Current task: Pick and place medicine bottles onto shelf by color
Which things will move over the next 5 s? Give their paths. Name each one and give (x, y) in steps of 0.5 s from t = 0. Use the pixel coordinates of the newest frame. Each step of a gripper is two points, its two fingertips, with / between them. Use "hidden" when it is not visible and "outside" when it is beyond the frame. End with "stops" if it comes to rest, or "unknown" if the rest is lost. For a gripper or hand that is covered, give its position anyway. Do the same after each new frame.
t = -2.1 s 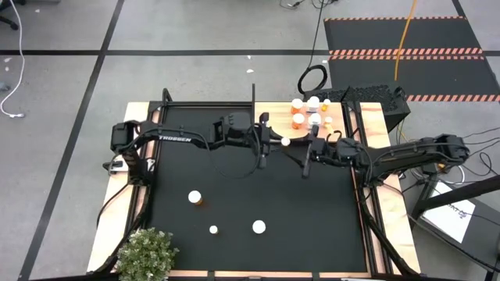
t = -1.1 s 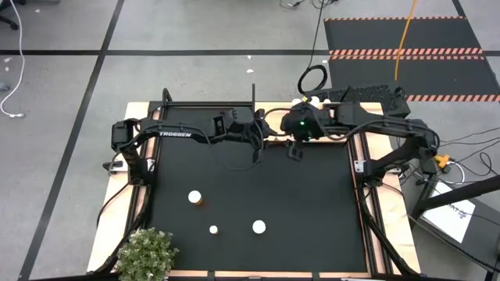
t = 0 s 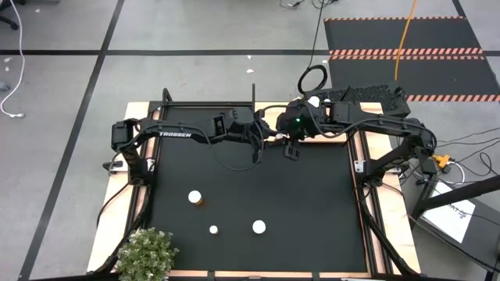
small yellow medicine bottle: (280, 138) (279, 138) (279, 138) (280, 133) (284, 116) hidden hidden hidden hidden hidden (281, 108)
left gripper: (281, 135)/(281, 143) (281, 135)/(281, 143) (279, 133)/(279, 145) (266, 129)/(265, 150) (246, 126)/(246, 146) (244, 130)/(243, 150) (243, 133)/(241, 152) (243, 134)/(241, 154) (243, 135)/(241, 155) (243, 135)/(241, 155) (242, 144)/(240, 163)
right gripper: (277, 132)/(279, 144) (277, 133)/(278, 141) (277, 133)/(278, 141) (278, 128)/(280, 136) (283, 110)/(284, 118) (282, 104)/(283, 112) (281, 101)/(283, 109) (281, 102)/(282, 110) (280, 102)/(282, 111) (279, 99)/(280, 113) (278, 103)/(277, 118)

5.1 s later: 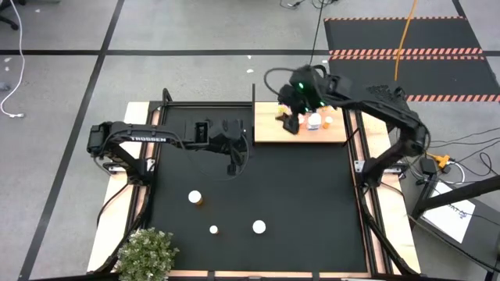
small orange medicine bottle: (214, 230) (214, 230) (214, 230) (214, 230) (214, 230) (214, 230) (215, 232) (219, 235) (235, 219) (252, 202) (262, 193)
left gripper: (241, 147)/(240, 165) (230, 175)/(226, 192) (219, 204)/(211, 220) (210, 227)/(201, 241) (213, 227)/(205, 239) (216, 227)/(210, 236) (218, 228)/(214, 236) (221, 231)/(217, 239) (237, 215)/(234, 223) (253, 198)/(250, 206) (264, 189)/(262, 197)
right gripper: (278, 104)/(277, 119) (280, 134)/(280, 150) (282, 165)/(284, 181) (284, 190)/(287, 205) (283, 190)/(287, 206) (283, 190)/(287, 206) (283, 189)/(287, 206) (282, 188)/(286, 204) (282, 183)/(284, 200) (280, 179)/(282, 195) (279, 177)/(280, 192)

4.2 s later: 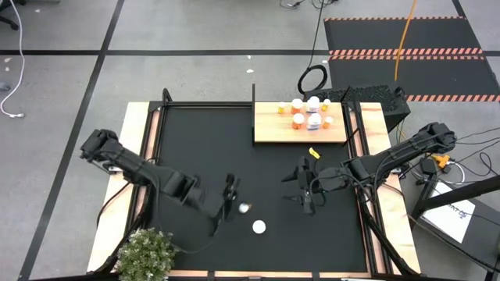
small orange medicine bottle: (245, 208) (256, 198) (267, 189) (277, 180) (278, 180) (280, 177) (286, 176) (292, 181) (302, 174) stops
left gripper: (247, 204)/(244, 212) (258, 194)/(255, 202) (268, 185)/(266, 193) (279, 176)/(277, 183) (279, 173)/(277, 185) (276, 164)/(275, 187) (272, 158)/(273, 180) (289, 168)/(290, 192) (289, 173)/(289, 197) (294, 170)/(294, 192) (296, 168)/(297, 186)
right gripper: (281, 180)/(283, 197) (280, 178)/(281, 194) (279, 176)/(279, 190) (277, 173)/(277, 187) (280, 176)/(280, 184) (282, 173)/(282, 182) (287, 173)/(287, 181) (295, 177)/(296, 186) (304, 171)/(303, 180) (301, 169)/(301, 178) (298, 171)/(297, 180)

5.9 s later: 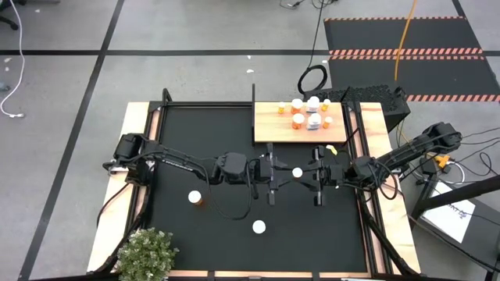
small orange medicine bottle: (297, 173) (296, 170) (293, 168) (290, 170) (289, 171) (288, 170) (288, 170) (285, 180) (292, 189) stops
left gripper: (297, 169)/(297, 179) (297, 167)/(297, 175) (292, 165)/(292, 173) (288, 166)/(288, 174) (287, 167)/(287, 175) (287, 166)/(287, 174) (287, 166)/(287, 175) (281, 158)/(281, 176) (274, 164)/(273, 181) (285, 182)/(278, 196) (292, 183)/(284, 194)
right gripper: (297, 170)/(296, 179) (297, 164)/(296, 178) (298, 160)/(296, 176) (295, 163)/(294, 178) (291, 164)/(292, 177) (289, 165)/(290, 175) (289, 165)/(290, 175) (290, 163)/(291, 174) (293, 165)/(292, 175) (305, 180)/(305, 188) (307, 182)/(307, 191)

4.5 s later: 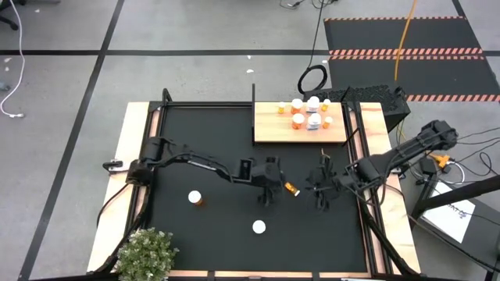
small orange medicine bottle: (292, 189) (292, 189) (292, 189) (292, 186) (283, 177) (272, 172) (276, 177) (278, 178) (278, 178) (279, 178) (282, 176)
left gripper: (285, 182)/(278, 196) (292, 183)/(284, 194) (294, 185)/(287, 192) (293, 182)/(287, 188) (283, 173)/(278, 179) (271, 168)/(267, 175) (273, 173)/(272, 180) (273, 175)/(272, 182) (273, 175)/(273, 182) (273, 174)/(272, 183) (270, 172)/(267, 188)
right gripper: (305, 180)/(305, 188) (307, 182)/(307, 191) (307, 184)/(307, 193) (306, 184)/(306, 193) (301, 178)/(301, 190) (291, 170)/(291, 186) (285, 171)/(285, 187) (282, 173)/(282, 187) (282, 173)/(282, 184) (284, 174)/(284, 183) (287, 172)/(287, 181)

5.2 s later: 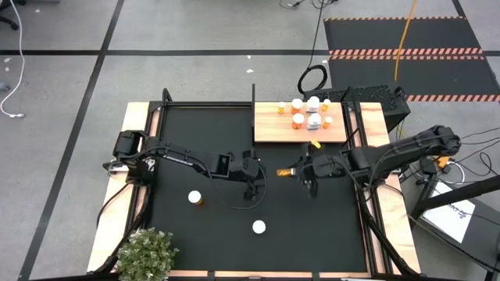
small orange medicine bottle: (286, 172) (291, 139) hidden hidden hidden hidden hidden hidden (280, 122) stops
left gripper: (263, 172)/(260, 189) (261, 173)/(259, 190) (259, 176)/(256, 192) (258, 178)/(254, 194) (254, 180)/(250, 196) (255, 180)/(251, 196) (255, 180)/(251, 196) (255, 180)/(251, 196) (255, 180)/(252, 196) (259, 183)/(255, 201) (260, 195)/(252, 215)
right gripper: (291, 168)/(291, 176) (293, 134)/(294, 142) (287, 124)/(288, 132) (282, 115)/(283, 123) (280, 116)/(281, 124) (280, 116)/(280, 124) (280, 115)/(280, 125) (280, 113)/(280, 128) (284, 113)/(284, 129) (293, 135)/(293, 151) (298, 157)/(298, 171)

